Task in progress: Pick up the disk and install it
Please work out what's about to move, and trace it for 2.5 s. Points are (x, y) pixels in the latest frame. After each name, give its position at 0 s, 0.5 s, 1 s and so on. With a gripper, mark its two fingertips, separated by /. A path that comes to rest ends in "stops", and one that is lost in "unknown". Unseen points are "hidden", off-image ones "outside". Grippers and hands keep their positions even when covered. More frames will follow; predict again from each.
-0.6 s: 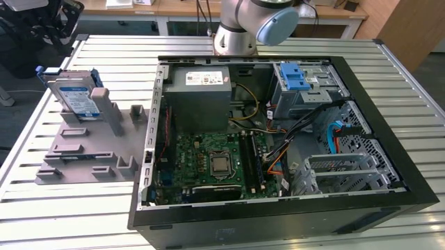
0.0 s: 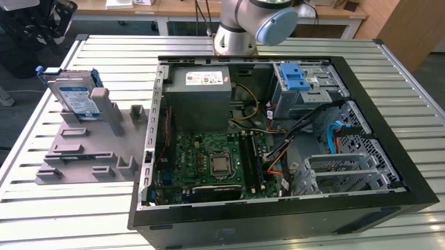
gripper: (63, 54)/(63, 54) (59, 54)/(58, 54) (54, 54)/(54, 54) (50, 54)/(50, 54) (46, 54)/(46, 54) (43, 54)/(43, 54)

